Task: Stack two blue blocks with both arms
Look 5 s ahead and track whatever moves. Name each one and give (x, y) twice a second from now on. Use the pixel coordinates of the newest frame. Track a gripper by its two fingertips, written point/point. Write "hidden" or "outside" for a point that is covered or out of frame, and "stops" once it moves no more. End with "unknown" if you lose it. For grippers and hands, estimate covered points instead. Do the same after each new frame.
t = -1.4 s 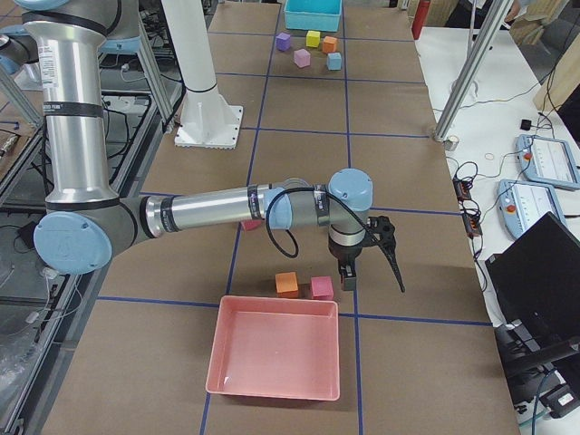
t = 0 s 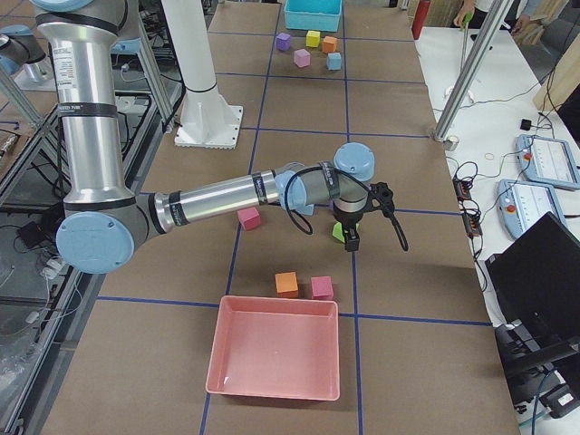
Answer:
robot's right gripper: (342, 220)/(349, 248) (339, 201)/(342, 226) (340, 192)/(337, 214) (335, 183)/(332, 204) (329, 184)/(327, 203) (320, 182)/(318, 200) (315, 183)/(313, 201) (309, 189)/(308, 205) (309, 188)/(308, 204) (308, 191)/(308, 207) (305, 193)/(304, 209)

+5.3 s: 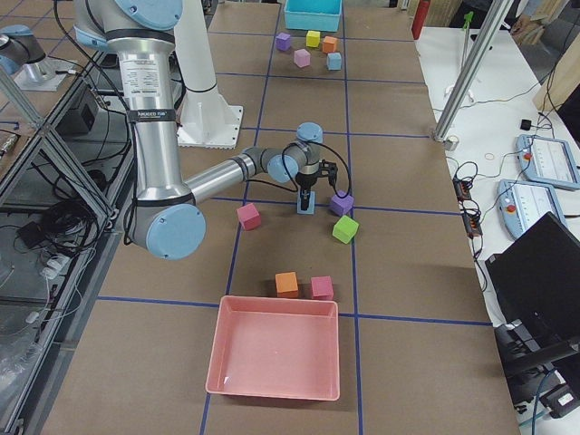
light blue block: (305, 202) (307, 197) (309, 192) (313, 171) (319, 146) (323, 124) (323, 123) (322, 123) (319, 124) (314, 126) (311, 127)
robot's left gripper: outside outside outside outside outside outside outside (343, 8)/(345, 16) (343, 18)/(346, 26) (345, 27)/(349, 35) (345, 29)/(350, 37)
robot's right gripper: (304, 196)/(304, 209) (305, 198)/(305, 210) (307, 188)/(307, 200) (316, 158)/(316, 170) (316, 132)/(318, 143) (322, 121)/(323, 130) (323, 118)/(324, 128) (321, 118)/(322, 128) (317, 122)/(317, 132) (313, 124)/(312, 133) (310, 125)/(310, 134)

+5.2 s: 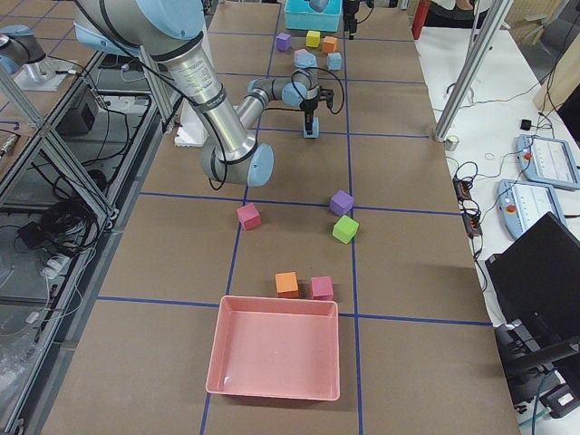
robot's left gripper: (345, 30)/(350, 38) (345, 31)/(349, 39) (344, 37)/(348, 46) (340, 42)/(343, 50) (336, 47)/(339, 56) (335, 49)/(339, 58) (333, 52)/(336, 61) (334, 57)/(337, 64) (335, 58)/(337, 64) (335, 56)/(337, 61) (333, 65)/(334, 71)
robot's right gripper: (310, 125)/(310, 134) (310, 123)/(310, 132) (310, 118)/(310, 132) (313, 112)/(313, 127) (317, 112)/(317, 127) (319, 114)/(319, 130) (321, 115)/(321, 131) (323, 117)/(323, 132) (324, 118)/(324, 133) (326, 122)/(326, 138) (330, 132)/(331, 148)

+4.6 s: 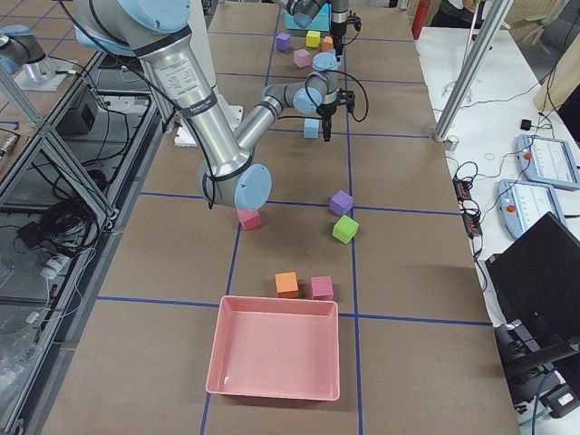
light blue block: (333, 58) (332, 70) (331, 82) (330, 93) (324, 104) (321, 108) (317, 111) (315, 113) stops
robot's left gripper: (335, 55)/(337, 60) (332, 69)/(333, 75) (335, 80)/(336, 87) (332, 93)/(333, 100) (327, 104)/(327, 112) (325, 108)/(324, 115) (320, 109)/(320, 117) (318, 111)/(318, 119) (317, 110)/(318, 120) (317, 106)/(317, 118) (319, 99)/(318, 111)
robot's right gripper: (327, 124)/(327, 140) (333, 135)/(334, 152) (345, 142)/(348, 160) (354, 149)/(357, 169) (355, 153)/(358, 173) stops

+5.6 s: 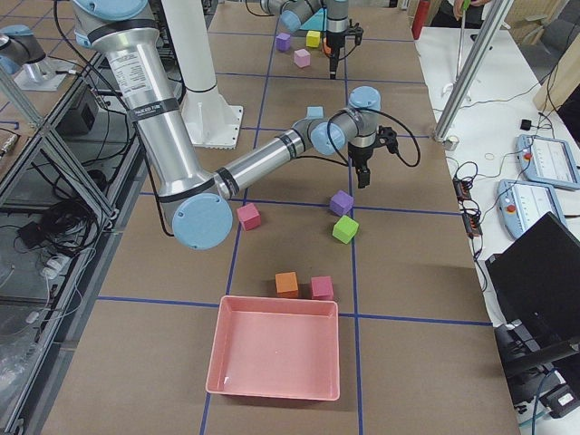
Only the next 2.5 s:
robot's left gripper: (335, 67)/(333, 78) (359, 17)/(356, 27) outside outside outside outside
robot's right gripper: (355, 166)/(361, 186) (363, 183)/(372, 204) (374, 195)/(382, 221) (362, 226)/(368, 254) (354, 237)/(359, 266) (352, 239)/(356, 268)

